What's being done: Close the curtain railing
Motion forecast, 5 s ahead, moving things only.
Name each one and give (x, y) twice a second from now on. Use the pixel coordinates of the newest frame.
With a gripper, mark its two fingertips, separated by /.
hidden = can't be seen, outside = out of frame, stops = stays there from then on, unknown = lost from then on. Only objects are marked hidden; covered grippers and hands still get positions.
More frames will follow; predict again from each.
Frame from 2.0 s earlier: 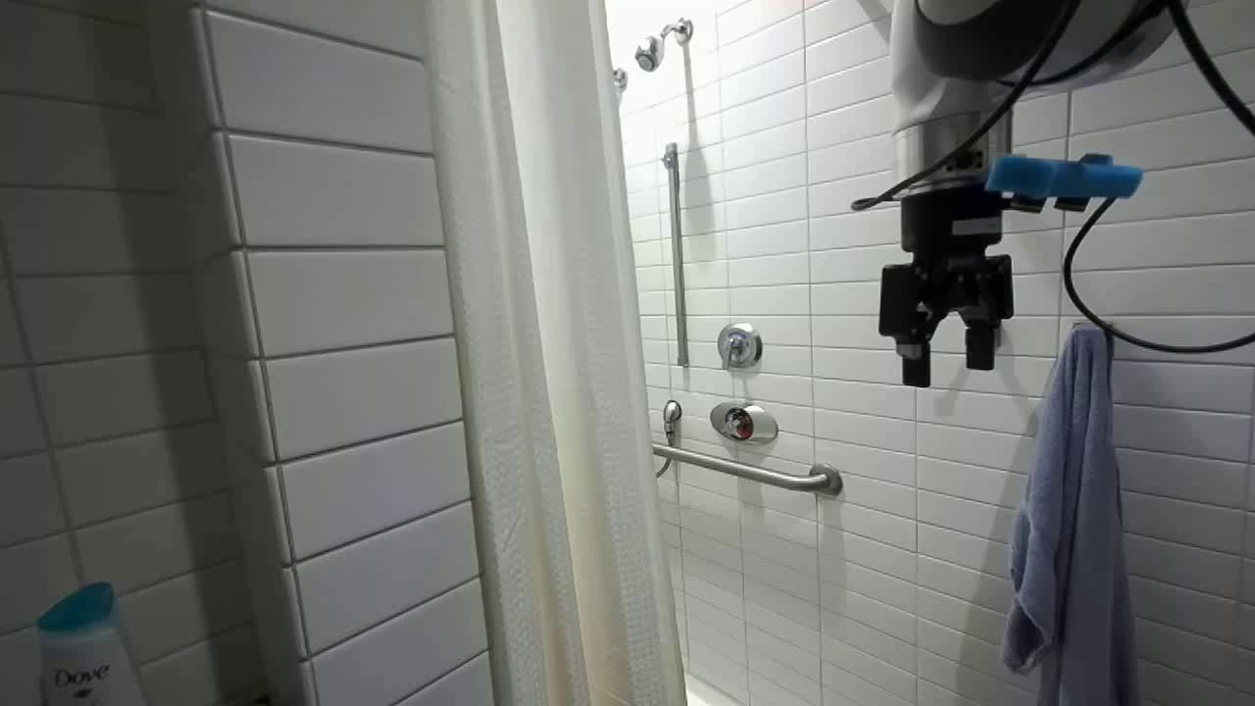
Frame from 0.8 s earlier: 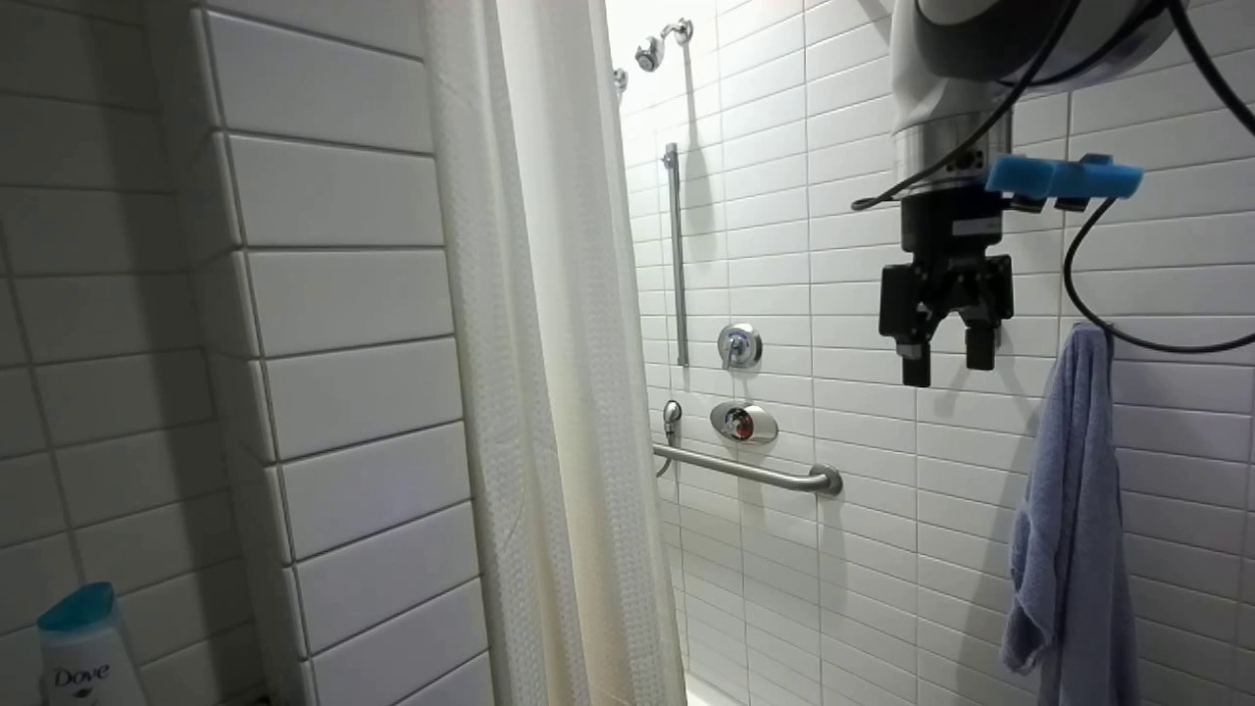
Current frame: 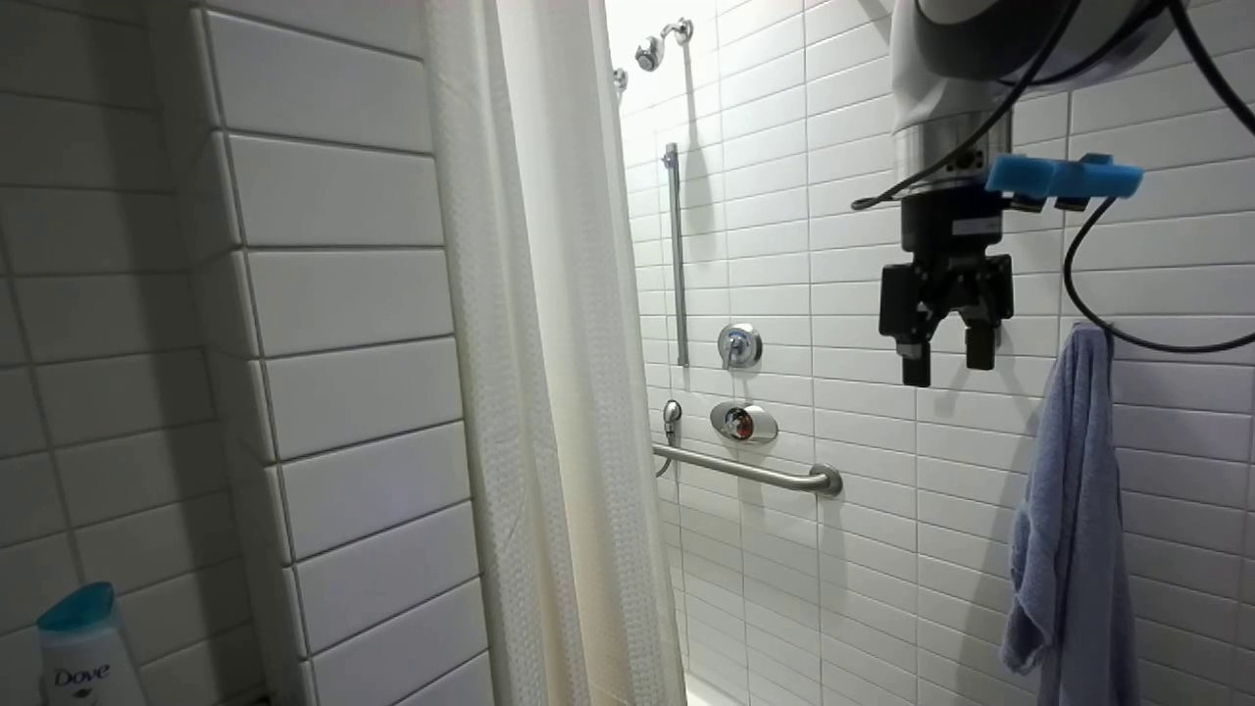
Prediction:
gripper: (978, 373)/(920, 390) (978, 374)/(920, 390) (979, 374)/(921, 390) (979, 374)/(921, 390) (979, 374)/(921, 390) (970, 365)/(915, 384) (927, 349)/(889, 369) (897, 346)/(882, 365) (890, 346)/(883, 365) (891, 345)/(884, 364) (875, 338)/(878, 359)

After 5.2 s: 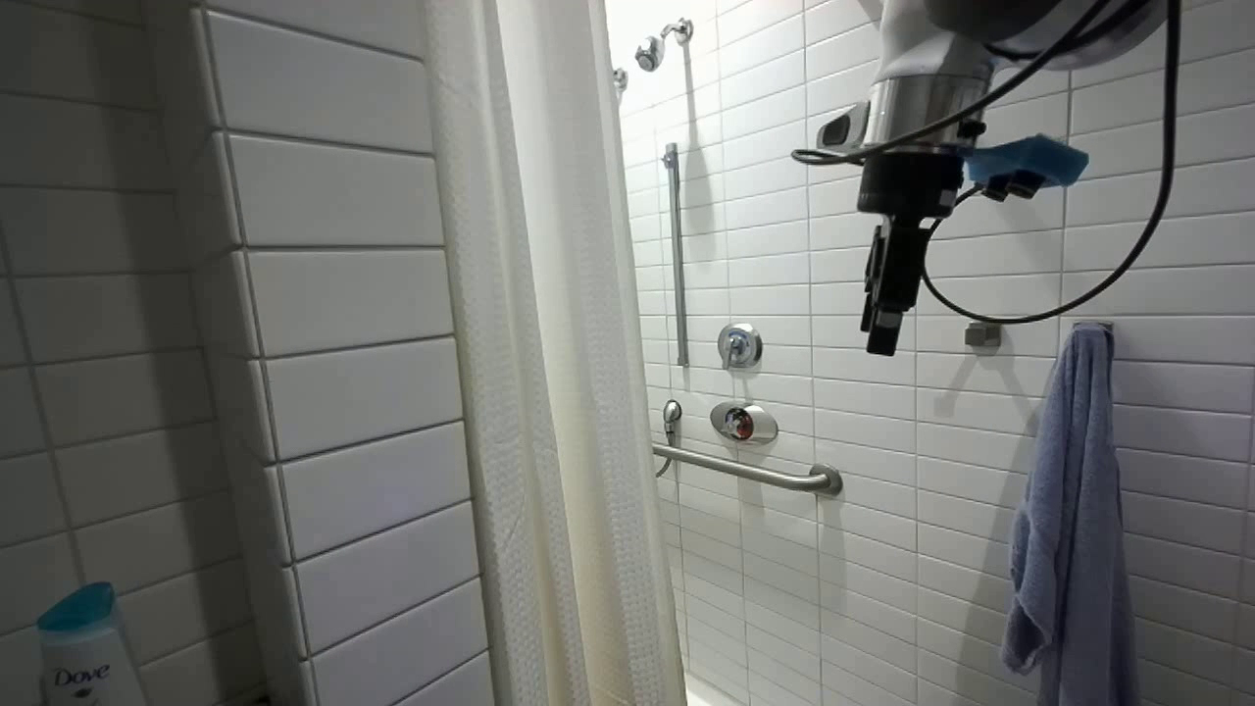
gripper: (871, 337)/(879, 358) (862, 331)/(879, 354) (860, 332)/(881, 356) (859, 331)/(879, 355) (833, 315)/(857, 345) (806, 316)/(850, 351) (799, 322)/(859, 360) (799, 325)/(864, 363) (799, 326)/(864, 364) (802, 338)/(880, 375) (834, 349)/(924, 377)

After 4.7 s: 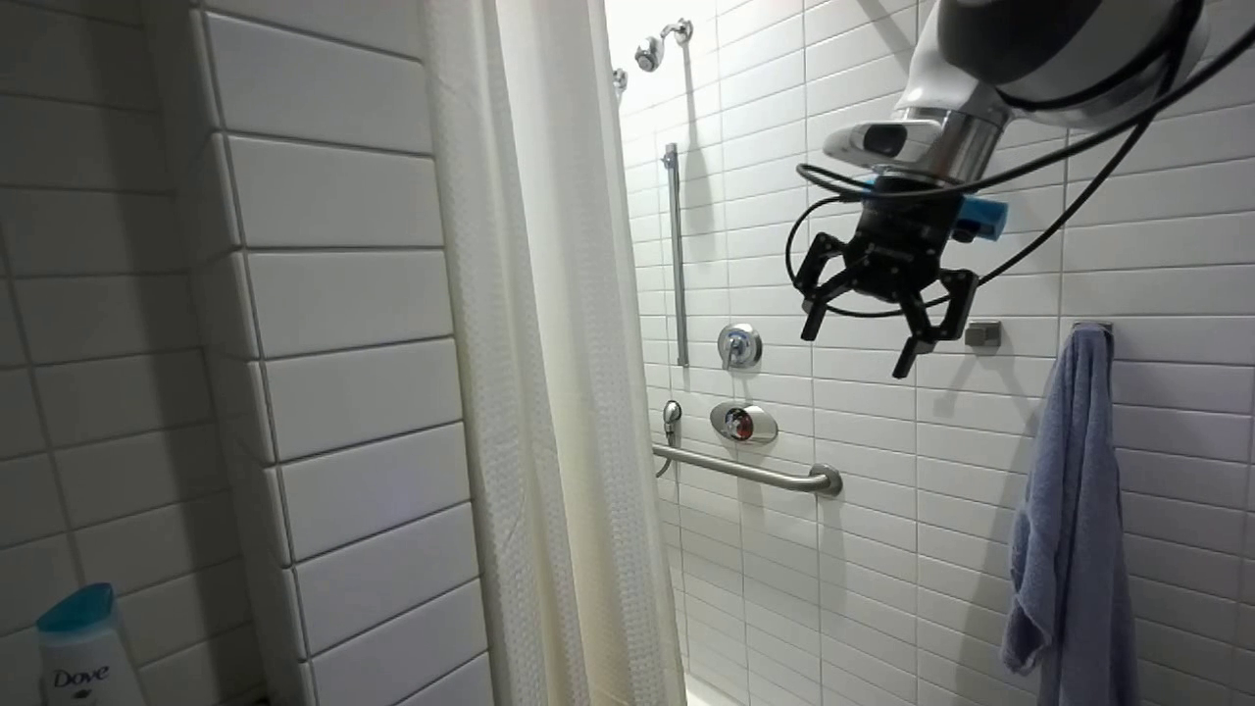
gripper: (810, 345)/(894, 379) (845, 348)/(935, 373) (859, 340)/(950, 358) (714, 193)/(796, 221) (692, 174)/(773, 202) (692, 175)/(772, 202) (670, 126)/(751, 154) (640, 120)/(718, 143) (602, 122)/(674, 141) stops

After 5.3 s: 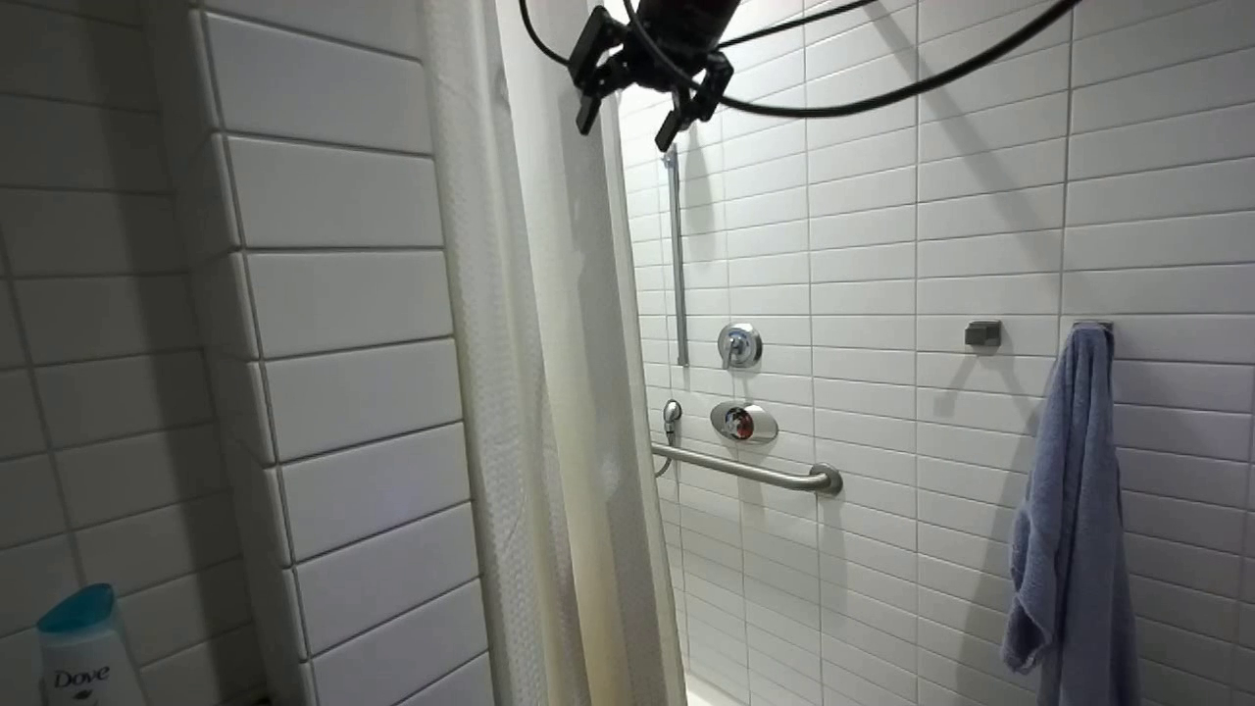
white shower curtain: (553, 349) (553, 349) (553, 349) (553, 349) (551, 351) (549, 351) (546, 352) (541, 353) (541, 353) (561, 354) (592, 357)
gripper: (584, 132)/(657, 147) (584, 134)/(650, 138) (571, 130)/(634, 140) (520, 190)/(567, 197) (525, 191)/(564, 197) (525, 191)/(564, 197) (539, 199)/(553, 201) (528, 206)/(529, 206) (539, 204)/(541, 204) (621, 200)/(622, 201) (684, 195)/(685, 196)

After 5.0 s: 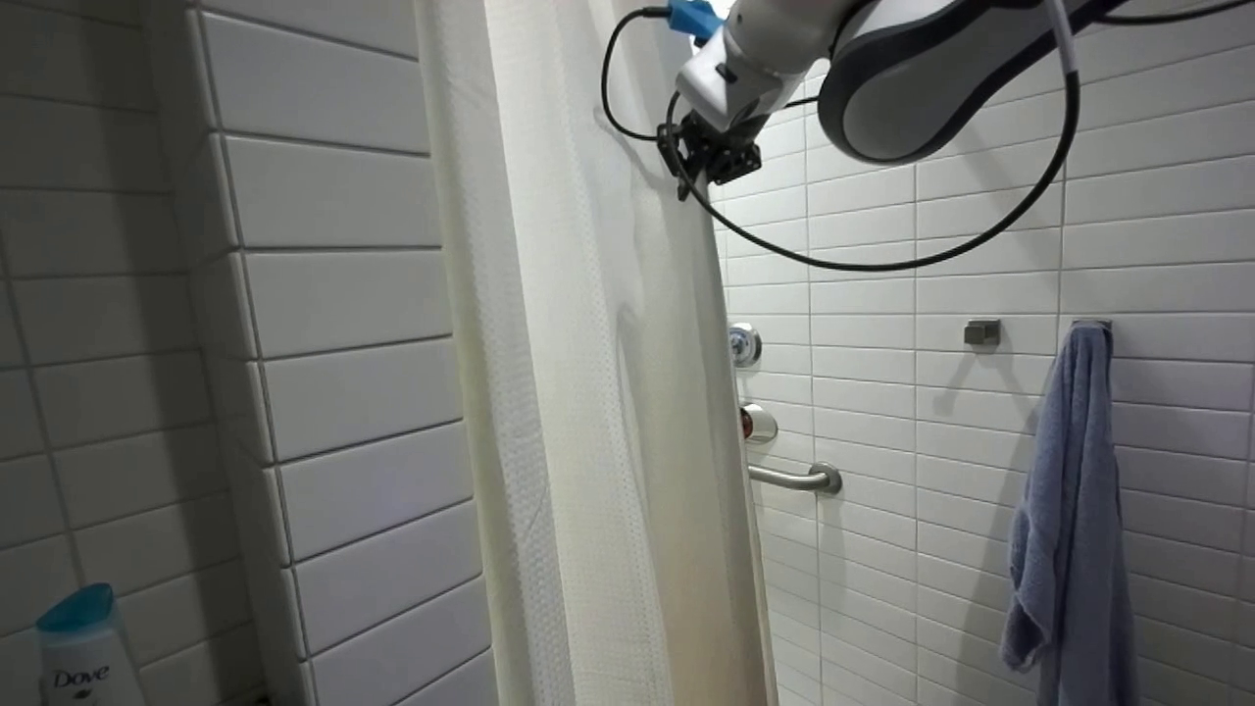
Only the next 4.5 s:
white shower curtain: (592, 357) (596, 357) (605, 359) (617, 364) (602, 360) (584, 354) stops
gripper: (684, 195)/(685, 196) (691, 197)/(692, 197) (716, 194)/(717, 195) (734, 191)/(735, 192) (716, 221)/(741, 232) (622, 230)/(686, 248) (588, 244)/(660, 257) stops

